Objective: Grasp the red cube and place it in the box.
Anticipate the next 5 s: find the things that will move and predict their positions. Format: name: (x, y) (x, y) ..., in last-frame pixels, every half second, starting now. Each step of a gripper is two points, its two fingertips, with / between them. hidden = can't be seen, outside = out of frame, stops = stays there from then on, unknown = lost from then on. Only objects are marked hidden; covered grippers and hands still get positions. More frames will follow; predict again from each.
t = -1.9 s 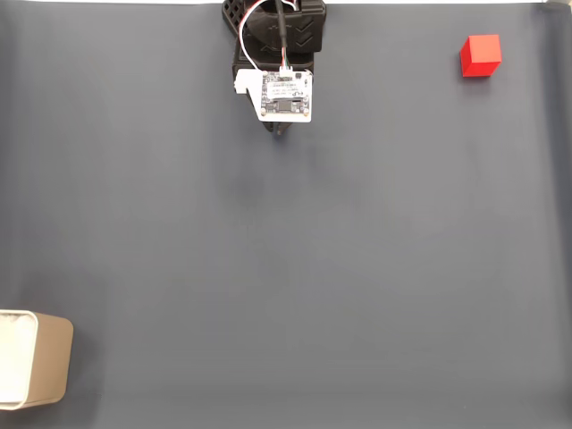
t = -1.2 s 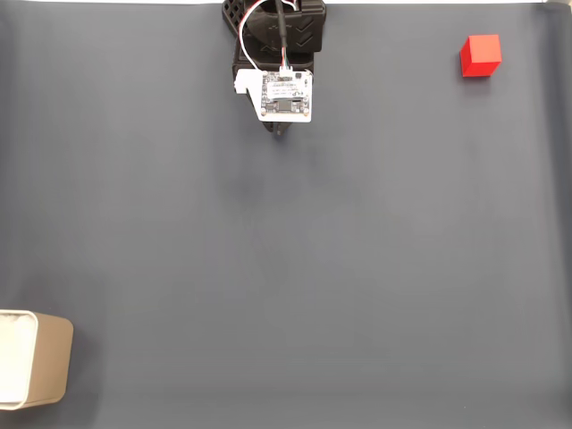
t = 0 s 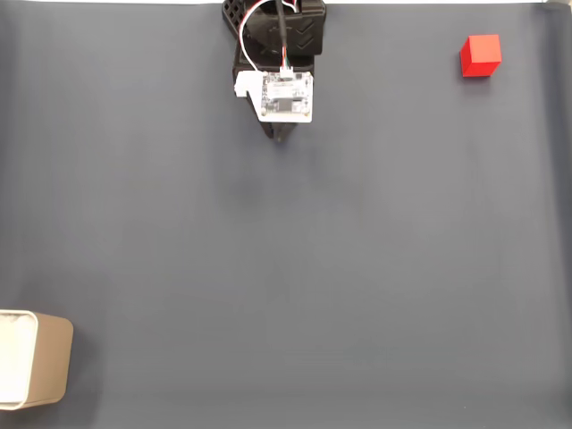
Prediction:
black robot gripper: (271, 139)/(279, 141) (270, 171)/(280, 173) (279, 174)/(289, 175) (287, 178)/(298, 178) (309, 180)/(321, 179) (396, 152)/(406, 146) (452, 90)/(461, 81) (460, 47)/(469, 36) (455, 24)/(464, 10) (458, 11)/(467, 0) (457, 17)/(467, 0)

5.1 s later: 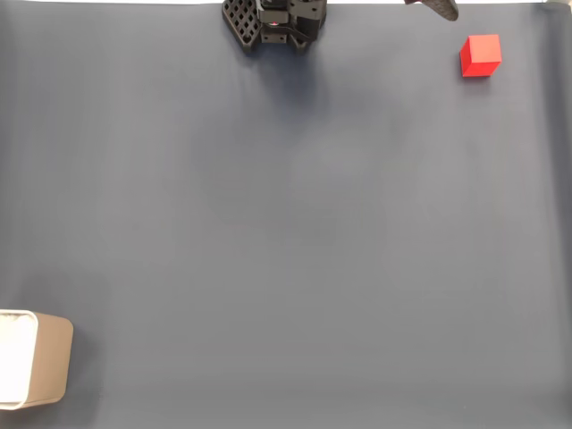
black robot gripper: (456, 19)/(467, 0) (453, 38)/(465, 0) (455, 59)/(466, 4) (465, 70)/(472, 14) (472, 74)/(478, 19) (476, 75)/(481, 22) (478, 76)/(483, 24) (481, 77)/(484, 26) (486, 72)/(485, 32) (491, 67)/(486, 37) (492, 66)/(486, 38)

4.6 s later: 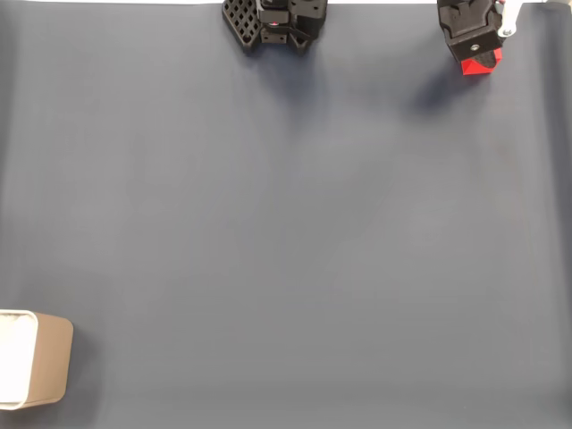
red cube: (481, 54) (481, 53) (482, 52) (484, 57) (484, 82) (465, 147) (445, 196) (359, 264) (241, 306) (101, 332) hidden
black robot gripper: (492, 66)/(486, 38) (492, 65)/(486, 38) (492, 65)/(486, 37) (493, 71)/(490, 43) (491, 98)/(495, 68) (464, 167)/(487, 133) (433, 215)/(475, 186) (336, 279)/(390, 270) (214, 314)/(272, 322) (71, 328)/(127, 360) (44, 334)/(78, 366)

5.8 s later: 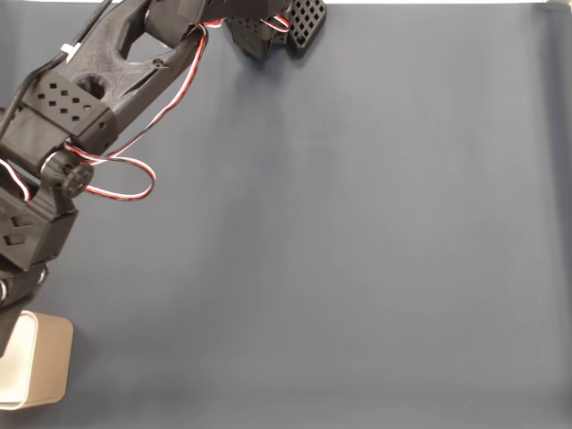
black robot gripper: (0, 344)/(0, 375) (0, 337)/(0, 370) (0, 339)/(0, 372) (0, 349)/(3, 384) (0, 354)/(12, 395) (0, 358)/(21, 405) (0, 359)/(20, 408) (0, 371)/(4, 390) (72, 374)/(77, 384) (162, 374)/(173, 382) (225, 328)/(237, 333)

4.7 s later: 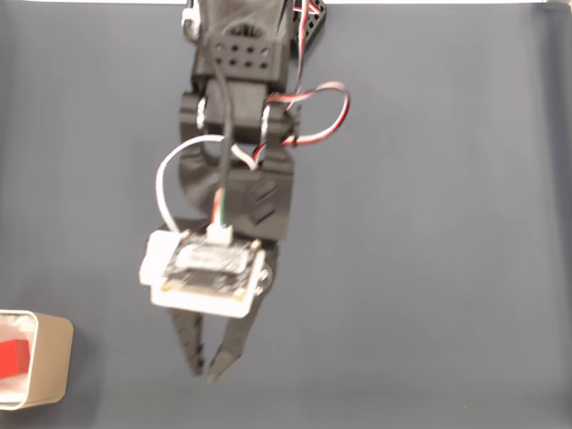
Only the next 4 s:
black robot gripper: (198, 374)/(211, 382) (242, 296)/(255, 301) (271, 234)/(283, 237) (278, 196)/(288, 198) (277, 179)/(287, 181) (276, 157)/(285, 159) (273, 132)/(280, 135) stops

